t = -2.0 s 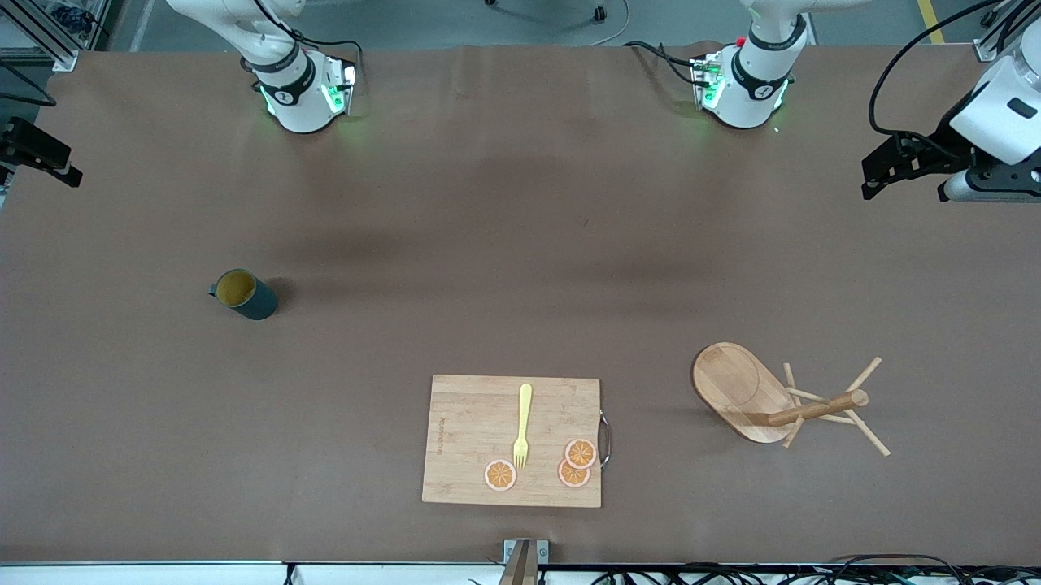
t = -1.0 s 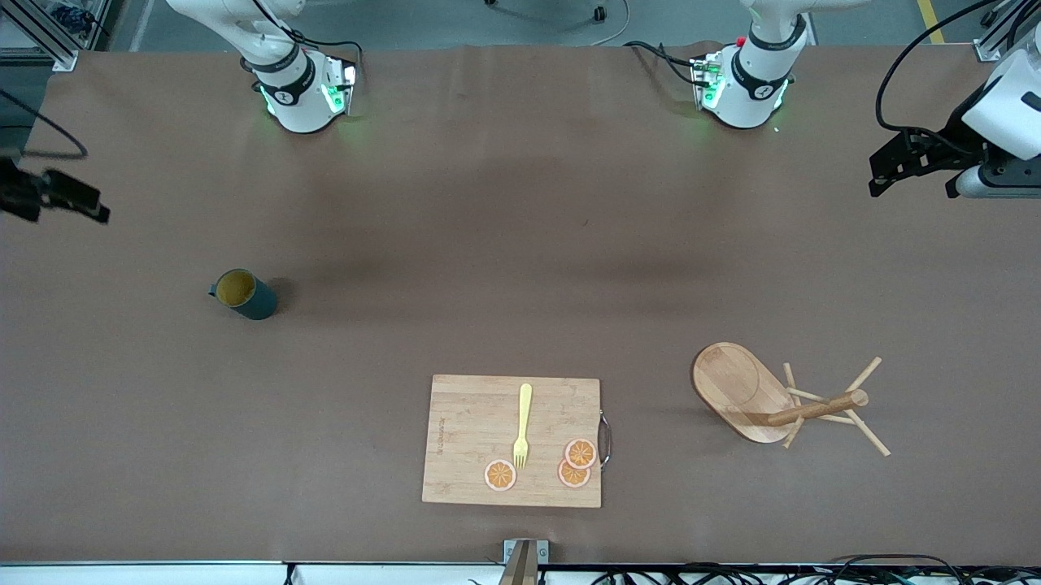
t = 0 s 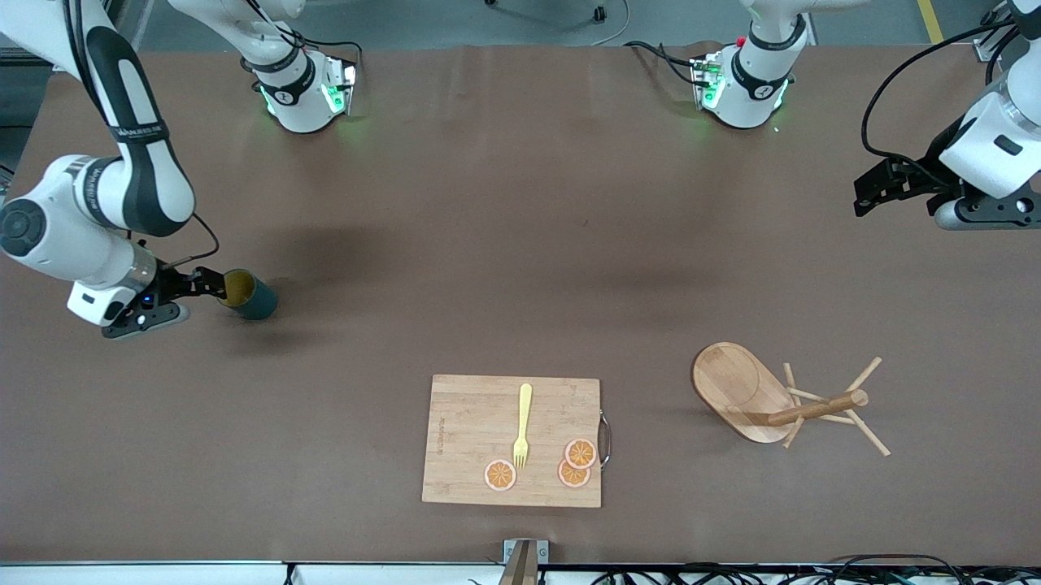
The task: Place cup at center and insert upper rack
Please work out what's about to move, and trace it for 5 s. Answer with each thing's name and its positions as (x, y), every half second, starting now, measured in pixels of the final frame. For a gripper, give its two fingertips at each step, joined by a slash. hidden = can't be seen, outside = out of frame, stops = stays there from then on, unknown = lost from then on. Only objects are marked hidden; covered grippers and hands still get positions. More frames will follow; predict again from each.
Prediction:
teal cup with yellow interior: (246, 294) (246, 294) (261, 291) (329, 278) (401, 263) (510, 257) (535, 267) stops
robot's left gripper: (860, 211)/(927, 210) (854, 211)/(920, 209) (849, 210)/(915, 208) (851, 209)/(917, 207) (852, 209)/(918, 206) (851, 208)/(917, 206) (846, 208)/(912, 205) (795, 210)/(860, 201) (695, 223)/(752, 206) (599, 231)/(648, 206) (528, 253)/(567, 222)
robot's right gripper: (175, 309)/(220, 295) (198, 304)/(237, 290) (220, 301)/(233, 296) (243, 291)/(245, 290) (380, 258)/(382, 259) (489, 245)/(491, 246) (516, 255)/(518, 256) (520, 263)/(521, 264) (499, 266)/(527, 279) (382, 286)/(434, 294) (165, 306)/(222, 302)

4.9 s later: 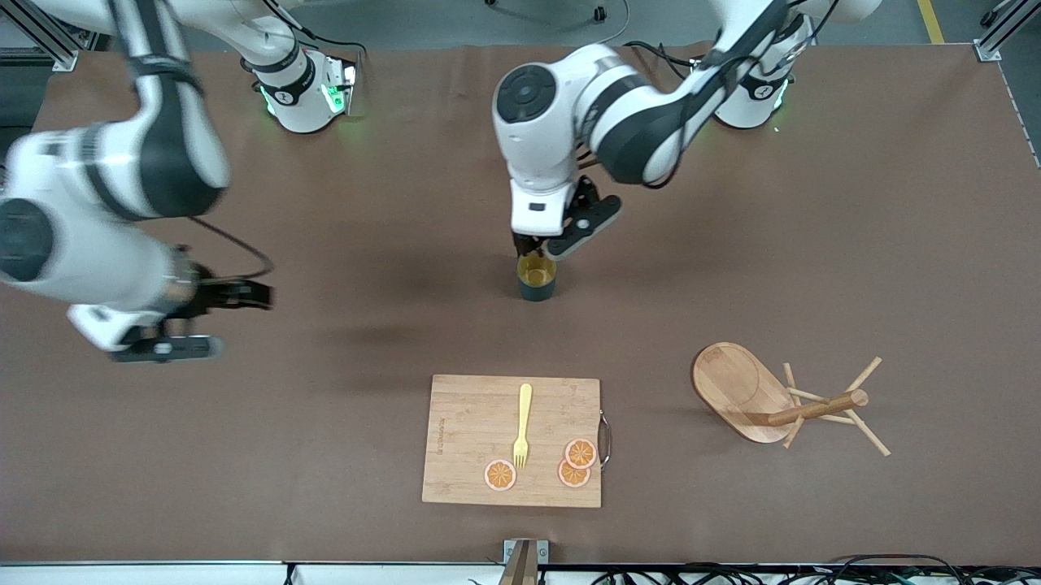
teal cup with yellow interior: (537, 275) (537, 275) (537, 275) (537, 275) (537, 276) (538, 275) (596, 286) (656, 322) (685, 348) (715, 374) (742, 383)
robot's left gripper: (540, 251)/(580, 221) (502, 246)/(534, 216) (496, 246)/(525, 222) (509, 266)/(532, 249) (523, 266)/(530, 260) (517, 265)/(524, 259) (567, 271)/(574, 262) (633, 306)/(638, 295) (667, 328)/(669, 315) (722, 368)/(721, 354) (752, 387)/(750, 373)
robot's right gripper: (209, 307)/(265, 304) (77, 278)/(139, 275) (48, 272)/(115, 270) (65, 257)/(129, 255) (60, 240)/(124, 239) (53, 225)/(119, 226) (37, 192)/(104, 193) (31, 183)/(99, 184) stops

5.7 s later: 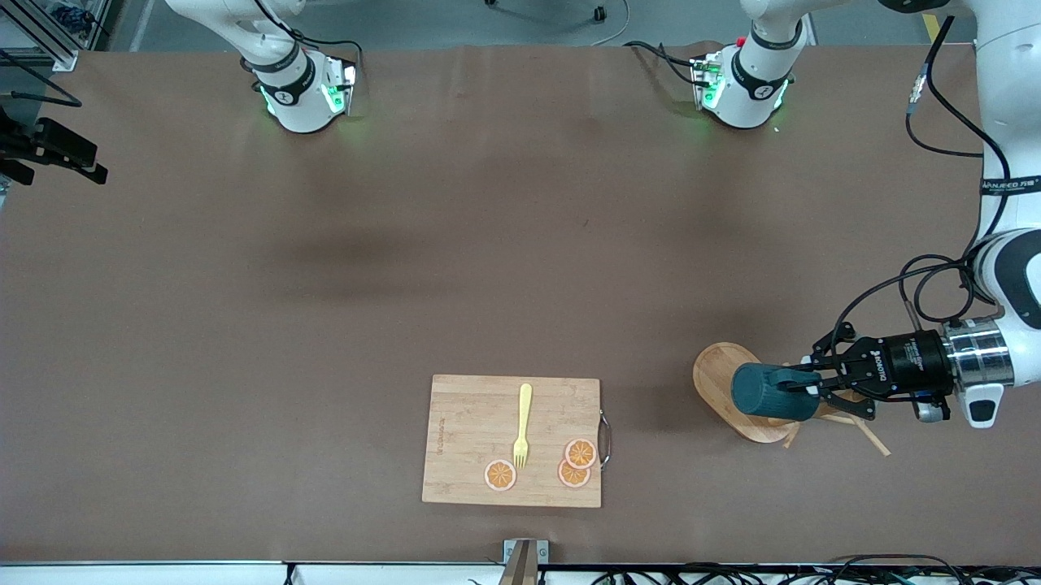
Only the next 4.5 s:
robot's left gripper: (790, 388)/(787, 374) (806, 387)/(803, 374) (813, 393)/(806, 364) (832, 390)/(823, 335) (848, 313)/(876, 274) (871, 268)/(938, 261) (868, 222)/(935, 219) (854, 199)/(922, 198) (859, 195)/(926, 194) (859, 186)/(928, 184)

